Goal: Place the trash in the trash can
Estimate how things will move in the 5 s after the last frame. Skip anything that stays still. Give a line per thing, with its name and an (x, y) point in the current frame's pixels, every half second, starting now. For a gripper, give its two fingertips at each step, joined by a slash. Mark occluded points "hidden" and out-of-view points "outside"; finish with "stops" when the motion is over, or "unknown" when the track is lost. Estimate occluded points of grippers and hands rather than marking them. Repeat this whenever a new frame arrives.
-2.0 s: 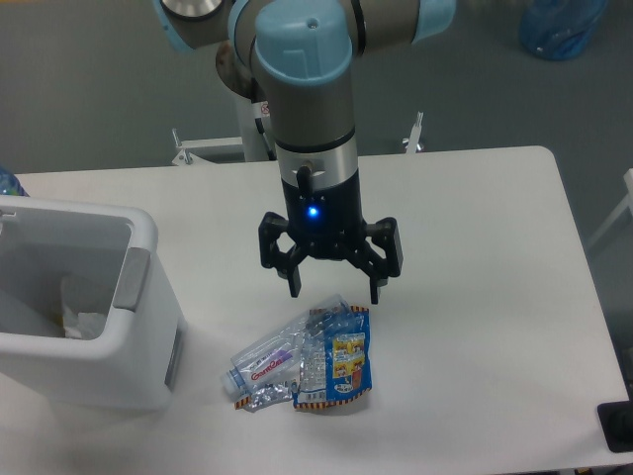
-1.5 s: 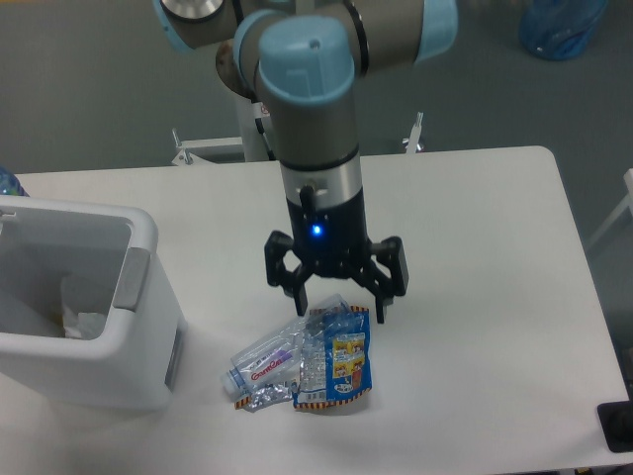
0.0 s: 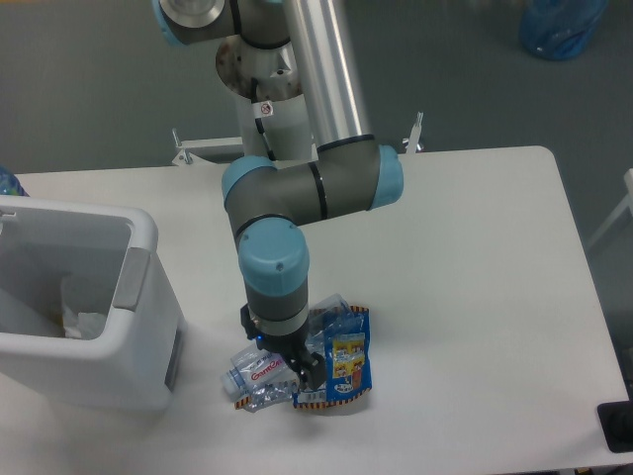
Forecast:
clear plastic bottle: (290, 348) (290, 348) (290, 348) (291, 348) (302, 349) (312, 369) (271, 360) (158, 315) (52, 282) (37, 299) (67, 297)
gripper: (304, 385)/(265, 348) (287, 374)/(250, 337) (288, 380)/(250, 345) (280, 375)/(259, 354) (290, 378)/(267, 358) (327, 394)/(289, 376) (309, 389)/(259, 371) (152, 338)/(100, 314) (21, 302)/outside outside outside

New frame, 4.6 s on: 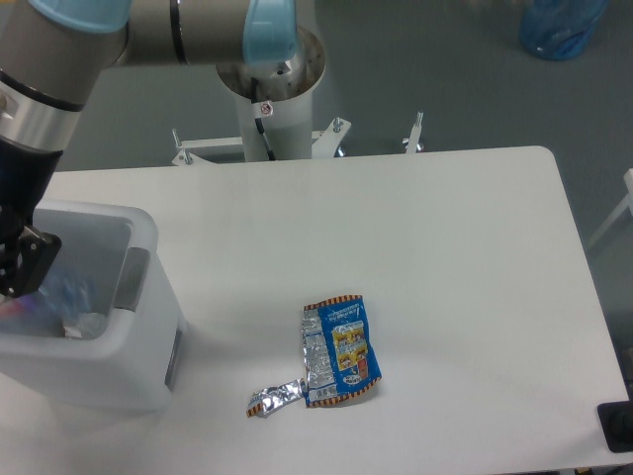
clear plastic bottle: (38, 305) (75, 295) (104, 287) stops
blue foil snack wrapper: (333, 356) (333, 356) (333, 356) (333, 356) (333, 356) (333, 356) (332, 356) (327, 362) (322, 368) (316, 405) (250, 383)
gripper: outside (40, 326)/outside (348, 329)/(274, 319) (418, 363)/(357, 348) (415, 377)/(360, 359) (387, 375)/(336, 356) (382, 378)/(340, 363) (360, 372)/(358, 371) (354, 371)/(354, 371) (353, 396)/(353, 396) (287, 355)/(287, 355)

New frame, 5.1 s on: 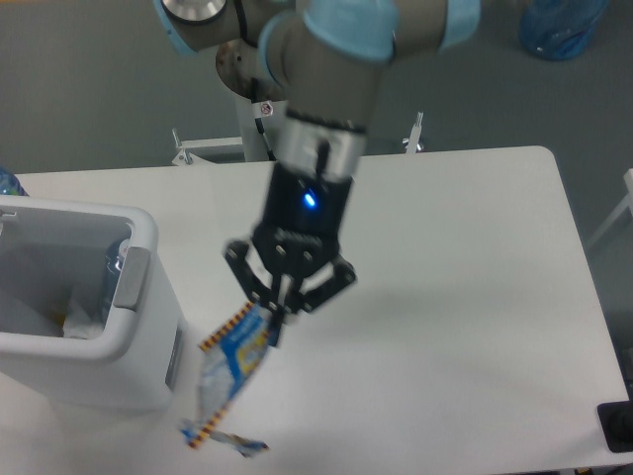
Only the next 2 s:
blue foil snack wrapper: (231, 373) (76, 286) (28, 260) (33, 263) (43, 270)
gripper: (269, 336)/(269, 336) (81, 260)/(81, 260) (2, 254)/(2, 254) (23, 265)/(23, 265) (44, 272)/(20, 252)

